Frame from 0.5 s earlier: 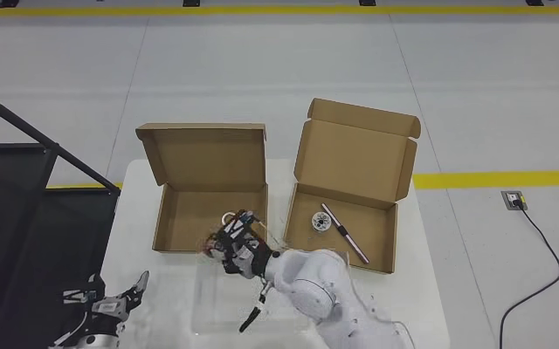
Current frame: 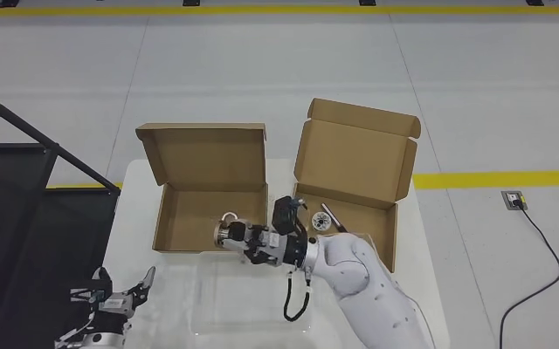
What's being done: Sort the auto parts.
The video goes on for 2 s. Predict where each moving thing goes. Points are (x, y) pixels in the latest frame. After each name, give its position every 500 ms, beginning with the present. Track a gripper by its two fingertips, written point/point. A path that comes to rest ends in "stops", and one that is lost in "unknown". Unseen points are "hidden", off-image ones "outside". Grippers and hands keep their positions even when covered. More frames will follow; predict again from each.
robot's right gripper: (222, 241)/(223, 235) (217, 226)/(221, 222) (230, 233)/(234, 230) (237, 237)/(241, 235) (228, 239)/(250, 227)

